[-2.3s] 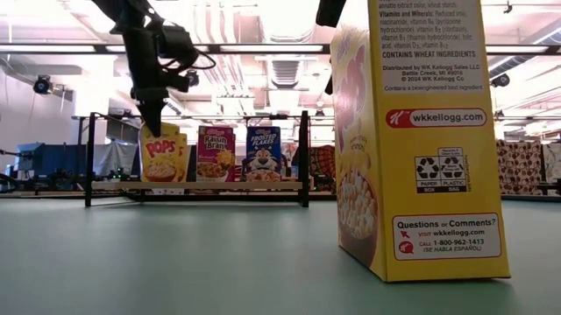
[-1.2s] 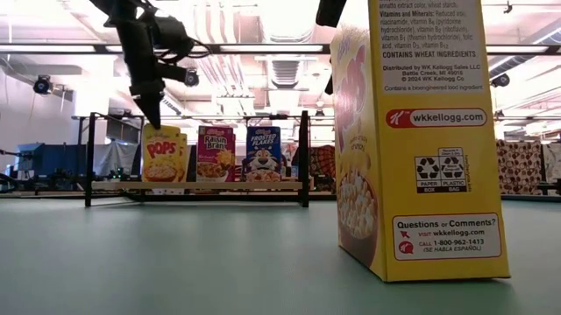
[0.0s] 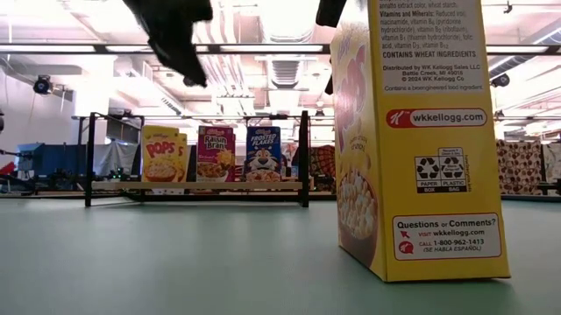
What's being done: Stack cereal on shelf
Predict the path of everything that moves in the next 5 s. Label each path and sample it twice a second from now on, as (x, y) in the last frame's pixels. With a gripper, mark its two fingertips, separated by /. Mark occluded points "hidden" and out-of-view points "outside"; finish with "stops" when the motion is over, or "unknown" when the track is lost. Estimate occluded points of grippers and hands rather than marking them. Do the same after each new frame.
purple Raisin Bran box: hidden hidden hidden hidden hidden hidden hidden hidden hidden (49, 144) (154, 146)
robot's left gripper: (206, 87)/(205, 81) (188, 89)/(180, 80) (134, 83)/(137, 58) (51, 85)/(73, 63) outside outside outside outside outside (66, 133)/(75, 134) (164, 139)/(164, 139)

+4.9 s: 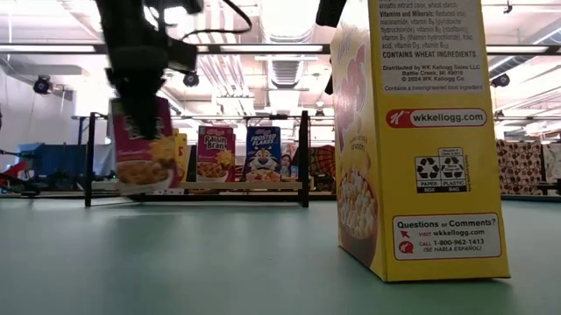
purple Raisin Bran box: (145, 145) (189, 148) (204, 149) (203, 150) (206, 151) stops
robot's left gripper: (149, 138)/(151, 138) (196, 142)/(194, 142) (210, 140)/(207, 141) (210, 145)/(206, 145) (213, 146)/(209, 148) (213, 140)/(209, 141) (211, 127)/(206, 127) (206, 106)/(203, 103) (188, 101)/(188, 95) (245, 65)/(246, 50) (255, 55)/(257, 42)
robot's right gripper: (328, 81)/(322, 91) (328, 81)/(322, 91) (328, 81)/(322, 91) (328, 81)/(322, 91) (328, 81)/(322, 91) (328, 81)/(322, 91) (328, 81)/(322, 91) (328, 81)/(322, 91) (328, 81)/(322, 91) (328, 81)/(322, 91) (305, 63)/(305, 77)

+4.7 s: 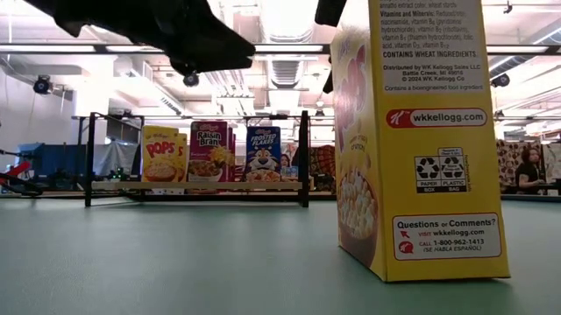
robot's left gripper: (252, 62)/(254, 51) (254, 59)/(256, 46) (256, 52)/(258, 40) (255, 56)/(257, 45) (255, 56)/(257, 45) (255, 56)/(257, 45) (254, 60)/(256, 49) (254, 60)/(256, 49) (253, 61)/(256, 49) (251, 67)/(254, 54) (251, 74)/(254, 61)
robot's right gripper: (326, 79)/(321, 90) (301, 65)/(303, 81) (331, 86)/(340, 107) (472, 64)/(484, 79) outside outside outside outside outside (406, 138)/(415, 149) (347, 142)/(355, 154)

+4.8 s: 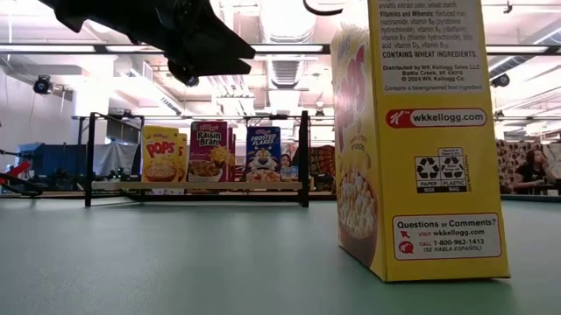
blue Frosted Flakes box: hidden (335, 163) (332, 166) (324, 169) stops
robot's left gripper: (250, 70)/(253, 56) (253, 74)/(259, 62) (253, 75)/(259, 63) (252, 78)/(258, 66) (251, 80)/(256, 69) (255, 100)/(261, 69) (256, 111)/(271, 72) (197, 149)/(212, 134) (158, 180)/(175, 167) (267, 100)/(297, 48) (314, 60)/(358, 5)
robot's right gripper: (372, 142)/(380, 153) (323, 137)/(330, 148) (321, 159)/(325, 162) (318, 143)/(325, 150) (364, 86)/(368, 105) (426, 88)/(408, 107) (446, 110)/(413, 125) (439, 67)/(389, 79) (431, 64)/(373, 63) (489, 115)/(441, 120) (520, 152)/(470, 150)

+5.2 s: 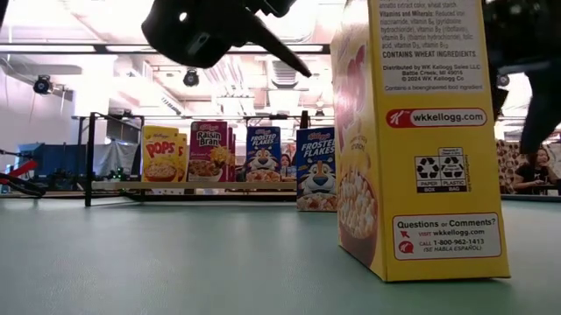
yellow Corn Pops box: (417, 136) (417, 136) (417, 136) (417, 136) (417, 136) (417, 136) (418, 136) (419, 136) (418, 136) (417, 136) (402, 134)
robot's left gripper: (308, 73)/(358, 26) (312, 75)/(366, 38) (310, 70)/(366, 32) (316, 50)/(375, 7) (298, 48)/(361, 3) (314, 45)/outside (318, 41)/outside (326, 39)/outside (334, 53)/outside (341, 55)/outside (324, 85)/(411, 29)
robot's right gripper: (527, 167)/(478, 161) (481, 154)/(454, 144) (480, 150)/(453, 141) (477, 148)/(451, 139) (477, 147)/(450, 139) (476, 147)/(450, 139) (474, 145)/(449, 138) (474, 145)/(448, 138) (471, 143)/(446, 136) stops

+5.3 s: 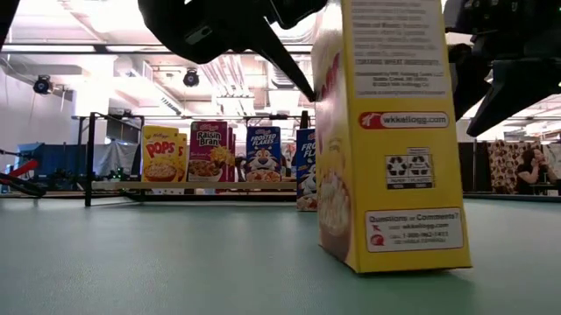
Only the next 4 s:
yellow Corn Pops box: (387, 132) (352, 131) (291, 120) (213, 102) (153, 105) (140, 124) (152, 132) (154, 132) (148, 137)
robot's left gripper: (311, 97)/(387, 53) (322, 87)/(370, 60) (249, 85)/(285, 68) (217, 64)/(235, 58) (168, 78)/(177, 74) (143, 100)/(158, 97) (152, 102)/(169, 99) (143, 111)/(158, 105) (136, 117)/(148, 111)

